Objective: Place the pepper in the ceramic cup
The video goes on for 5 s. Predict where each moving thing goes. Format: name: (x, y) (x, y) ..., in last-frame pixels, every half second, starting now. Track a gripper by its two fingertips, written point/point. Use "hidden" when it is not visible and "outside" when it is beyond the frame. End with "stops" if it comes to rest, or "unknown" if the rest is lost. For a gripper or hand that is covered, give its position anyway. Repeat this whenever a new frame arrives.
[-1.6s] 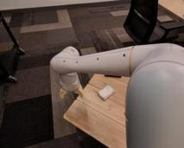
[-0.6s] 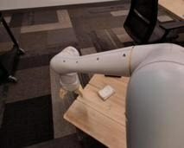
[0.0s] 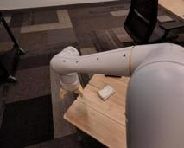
robot's right gripper: (64, 97)/(82, 95) (64, 97)/(82, 95) (64, 97)/(82, 95) (71, 99)/(88, 95) (81, 104)/(96, 96) (82, 105)/(97, 96) (90, 107)/(104, 97) (105, 112)/(116, 99) (120, 113)/(127, 98) (121, 112)/(128, 97) (125, 111)/(130, 95)

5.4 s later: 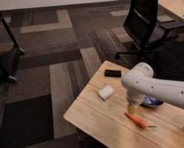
orange carrot-shaped pepper: (138, 121) (138, 121) (138, 121) (138, 121) (140, 117) (143, 106) (152, 95) (151, 94) hidden hidden hidden
robot's right gripper: (133, 115)/(138, 99) (137, 120)/(142, 105) (136, 127)/(143, 111) (140, 130)/(147, 115) (143, 125)/(146, 118) (148, 108)/(149, 107) (159, 99)/(159, 98) (159, 99)/(160, 97) outside outside outside

